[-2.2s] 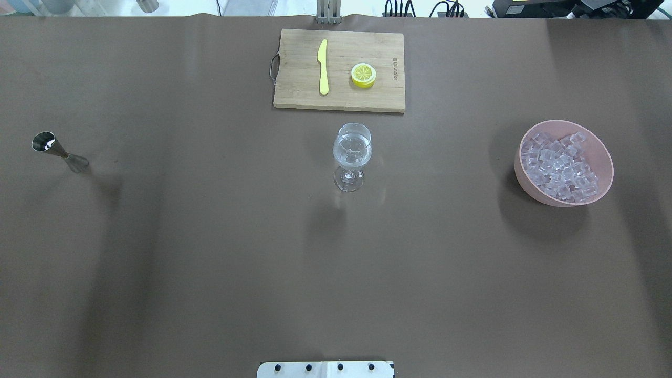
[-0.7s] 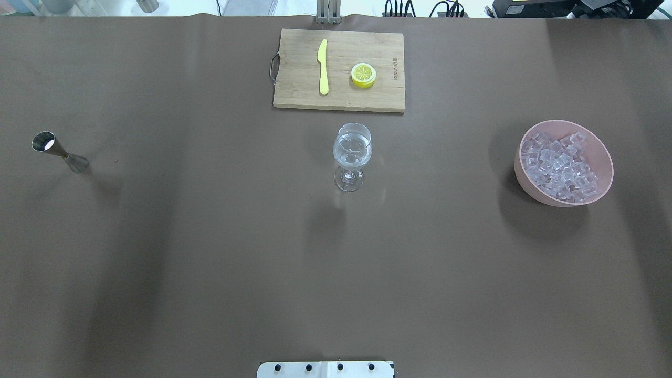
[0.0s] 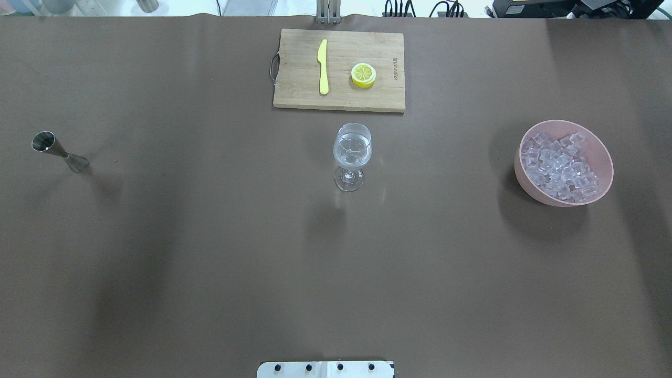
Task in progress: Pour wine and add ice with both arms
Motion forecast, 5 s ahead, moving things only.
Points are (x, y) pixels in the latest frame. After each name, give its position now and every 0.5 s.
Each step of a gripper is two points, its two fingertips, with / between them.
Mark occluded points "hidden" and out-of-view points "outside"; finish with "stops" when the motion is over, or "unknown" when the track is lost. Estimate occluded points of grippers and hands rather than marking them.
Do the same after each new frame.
robot's left gripper: outside outside outside outside/(12, 108) (3, 111)/(47, 112) (13, 121)/(58, 122) (1, 140)/(47, 142) (0, 149)/(46, 150) (27, 150)/(68, 152) (28, 149)/(69, 150) (36, 148)/(75, 148)

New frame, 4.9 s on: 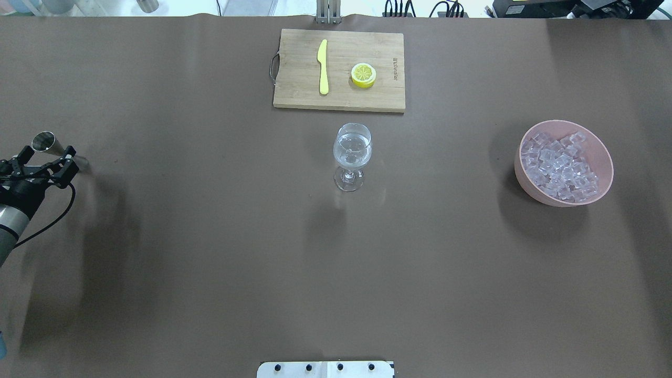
steel jigger: (60, 152) (60, 152) (60, 152) (60, 152) (60, 152) (60, 152) (59, 152) (58, 151) (63, 145) (88, 127) (132, 115)
robot's left gripper: (34, 148)/(73, 148) (47, 147)/(84, 148) (47, 151)/(83, 152) (51, 153)/(86, 154) (51, 152)/(86, 153) (51, 149)/(83, 150) (60, 147)/(75, 148) (64, 147)/(72, 148) (69, 139)/(78, 140) (100, 116)/(109, 118) (141, 110)/(150, 114)

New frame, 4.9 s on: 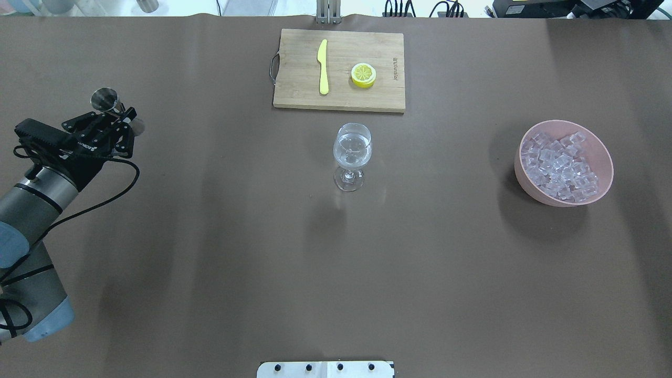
steel jigger: (118, 112) (176, 125) (234, 140) (274, 147) (304, 142) (314, 140) (321, 139) (322, 140) stops
robot's left gripper: (129, 107)/(138, 111) (186, 121)/(194, 126) (243, 139)/(249, 146) (281, 147)/(286, 156) (306, 143)/(311, 152) (314, 142)/(319, 151) (320, 140)/(326, 149) stops

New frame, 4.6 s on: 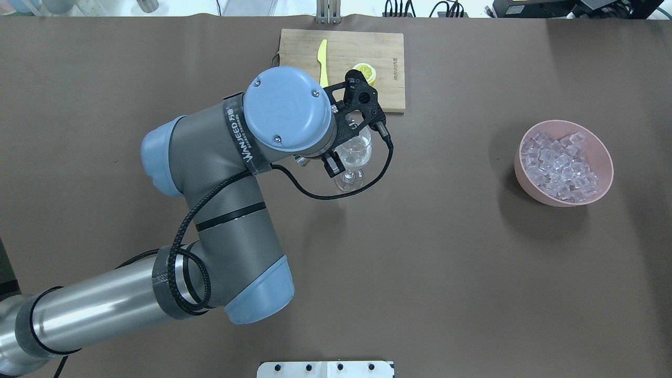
steel jigger: (326, 142) (326, 141) (326, 141) (327, 140) (328, 139) hidden hidden hidden hidden (296, 98) (253, 91)
robot's left gripper: (323, 139)/(328, 148) (321, 140)/(326, 150) (314, 141)/(319, 151) (308, 138)/(312, 149) (307, 139)/(310, 149) (316, 139)/(318, 150) (325, 139)/(328, 150) (324, 137)/(327, 148) (314, 124)/(317, 135) (295, 98)/(299, 108) (254, 93)/(259, 102)

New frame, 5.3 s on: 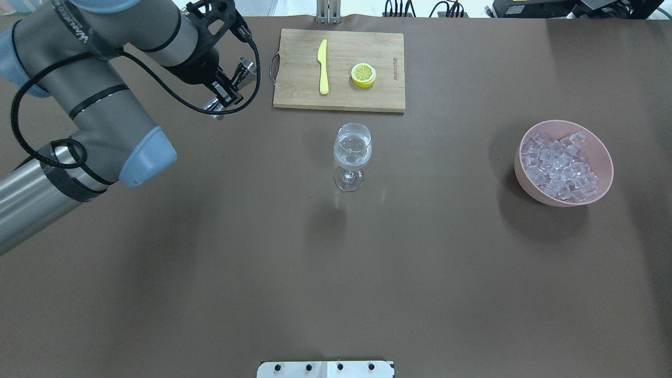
steel jigger: (231, 88) (172, 80) (113, 82) (62, 83) (21, 95) (2, 105) (27, 115) (46, 129) (61, 135) (102, 139) (115, 144)
robot's left gripper: (234, 93)/(239, 101) (175, 80)/(181, 87) (119, 86)/(126, 92) (69, 82)/(77, 87) (24, 93)/(33, 94) (3, 100)/(12, 98) (32, 113)/(40, 111) (49, 129)/(59, 127) (59, 132)/(69, 130) (105, 137)/(114, 135) (116, 142)/(126, 140)

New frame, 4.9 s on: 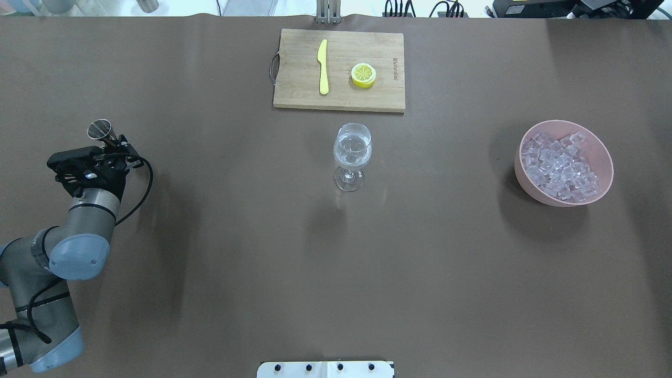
steel jigger: (113, 143) (119, 150) (120, 156) stops
robot's left gripper: (115, 140)/(124, 138) (120, 148)/(129, 147) (120, 150)/(130, 149) (112, 151)/(136, 149) (99, 155)/(140, 152) (100, 148)/(142, 148) (83, 145)/(129, 148) (81, 134)/(127, 142) (45, 115)/(89, 130) outside outside

